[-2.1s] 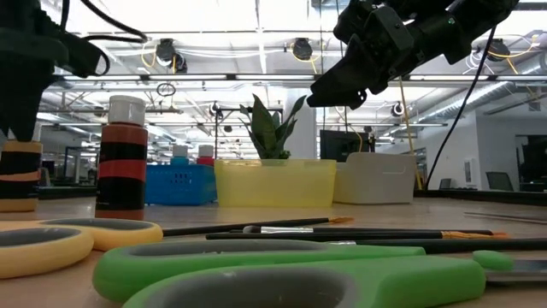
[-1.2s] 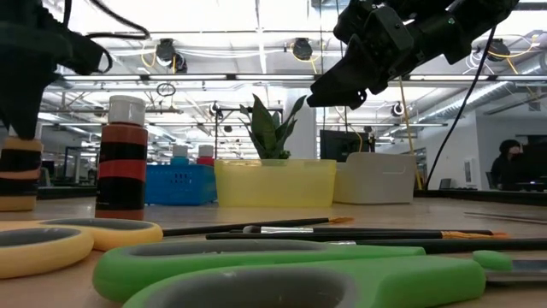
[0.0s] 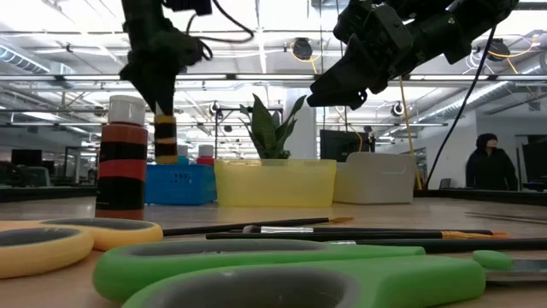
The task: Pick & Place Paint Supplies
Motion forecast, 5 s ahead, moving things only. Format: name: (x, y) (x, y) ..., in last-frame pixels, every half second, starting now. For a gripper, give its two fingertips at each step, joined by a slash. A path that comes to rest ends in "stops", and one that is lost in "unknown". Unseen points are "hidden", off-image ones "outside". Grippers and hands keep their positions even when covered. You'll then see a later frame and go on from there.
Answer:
yellow paint bottle: (165, 133) (162, 153) (160, 169) stops
robot's left gripper: (163, 119)/(169, 117) (163, 141)/(168, 141) (155, 149)/(160, 149) (152, 148)/(161, 149) (128, 105)/(133, 101) (139, 79)/(145, 71) (155, 73)/(149, 51) (159, 106)/(149, 70) (158, 91)/(139, 62) (155, 122)/(127, 107) (149, 121)/(128, 111)
robot's right gripper: (315, 89)/(313, 100) (315, 89)/(313, 100) (315, 90)/(313, 100) (315, 90)/(313, 100) (315, 90)/(314, 101) (316, 80)/(313, 92) (255, 56)/(252, 73) (261, 68)/(256, 84) (266, 78)/(261, 91) stops

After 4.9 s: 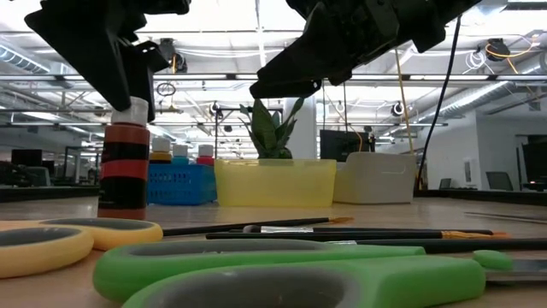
brown paint bottle: (125, 161) (130, 162) (217, 198) (276, 197) (293, 197) (285, 197) (284, 190) (300, 153) (305, 131) (315, 82) (315, 13)
robot's left gripper: (152, 122)/(128, 110) (148, 116)/(135, 109) (183, 48)/(183, 47) (208, 96)/(205, 90) (213, 102)/(211, 94) (216, 100)/(214, 91) (218, 98)/(217, 89) (266, 137)/(267, 126) (295, 164)/(299, 154) (315, 137)/(317, 131) (326, 8)/outside
robot's right gripper: (267, 78)/(261, 92) (267, 79)/(261, 93) (267, 79)/(262, 94) (276, 139)/(280, 142) (309, 181)/(317, 176) (324, 200)/(328, 196) (319, 186)/(320, 186) (342, 123)/(339, 129) (337, 124)/(334, 129) (392, 114)/(387, 122) (369, 65)/(365, 74)

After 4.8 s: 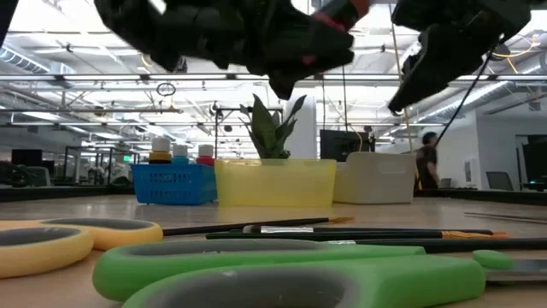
brown paint bottle: (332, 21) (291, 2) (291, 2) (291, 3) (337, 31) (338, 91) (326, 83) (318, 86) stops
robot's left gripper: (350, 57)/(349, 45) outside (317, 9)/outside (319, 13)/outside (310, 44)/(296, 21) (324, 52)/(326, 31) (320, 67)/(325, 45) (321, 63)/(325, 45) (322, 59)/(325, 45) (324, 63)/(327, 49) (333, 62)/(337, 51)
robot's right gripper: (398, 96)/(393, 103) (351, 1)/(344, 18) outside/(290, 9) outside/(283, 11) (322, 34)/(322, 45) (326, 94)/(325, 102) (315, 86)/(315, 95) (308, 90)/(308, 98) (307, 88)/(308, 97) (307, 87)/(307, 96) (309, 92)/(309, 100)

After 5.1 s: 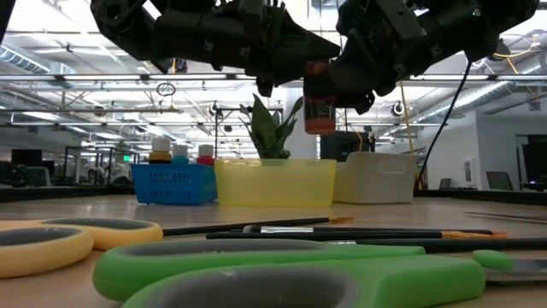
brown paint bottle: (319, 91) (259, 79) (188, 127) (180, 146) (179, 156) (190, 166) stops
robot's left gripper: (333, 63)/(336, 53) (272, 51)/(274, 43) (196, 105)/(203, 101) (187, 132)/(194, 129) (188, 134)/(196, 131) (201, 148)/(209, 145) (199, 149)/(212, 145) (199, 141)/(222, 132) (196, 91)/(211, 78) (166, 60)/(155, 34) (180, 73)/(168, 48)
robot's right gripper: (308, 91)/(309, 99) (313, 87)/(313, 101) (311, 84)/(311, 97) (311, 84)/(311, 97) (311, 84)/(311, 97) (310, 84)/(311, 97) (311, 85)/(311, 97) (311, 85)/(311, 97) (312, 86)/(312, 99) (308, 78)/(308, 92) (315, 133)/(307, 141)

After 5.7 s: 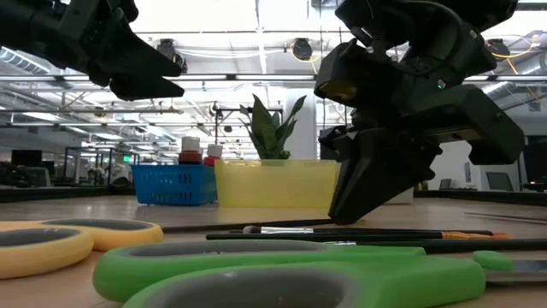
black paintbrush with gold ferrule: (261, 225) (274, 177) (284, 127) (283, 138) hidden hidden hidden hidden hidden hidden hidden
black paintbrush with orange bristles: (357, 235) (357, 235) (357, 235) (357, 235) (357, 235) (357, 235) (357, 235) (357, 235) (330, 230) (296, 223) (280, 219)
black paintbrush with dark rounded bristles: (368, 231) (368, 231) (368, 231) (368, 231) (368, 231) (368, 231) (368, 231) (368, 231) (325, 222) (273, 210) (273, 210)
fine-tipped paintbrush with silver ferrule: (436, 246) (436, 246) (436, 246) (436, 246) (436, 246) (436, 246) (436, 246) (436, 246) (406, 241) (368, 235) (369, 234)
robot's right gripper: (361, 226)/(358, 224) (353, 203)/(353, 203) (330, 125)/(330, 125) (319, 141)/(319, 141) (317, 140)/(319, 140) (299, 99)/(299, 106) outside (366, 53)/(344, 78) (417, 222)/(381, 217) (393, 227)/(373, 219) (388, 235)/(387, 235)

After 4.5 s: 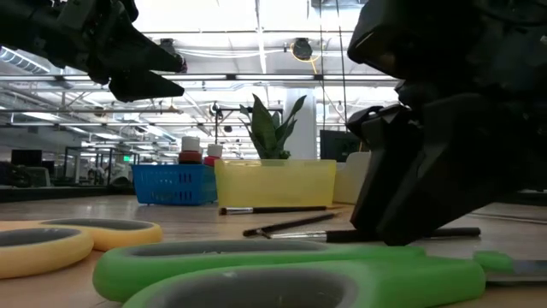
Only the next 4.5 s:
black paintbrush with orange bristles: (296, 223) (280, 219) stops
fine-tipped paintbrush with silver ferrule: (368, 235) (369, 234) (349, 177) (334, 138) (287, 179) (256, 213) stops
robot's right gripper: (393, 227)/(373, 219) (388, 235)/(387, 235) (374, 206)/(374, 206) (315, 81)/(315, 81) (277, 105)/(277, 105) (239, 130)/(243, 136) (236, 213)/(238, 208) (271, 165)/(269, 165) (340, 192)/(334, 189) (332, 192)/(327, 189)

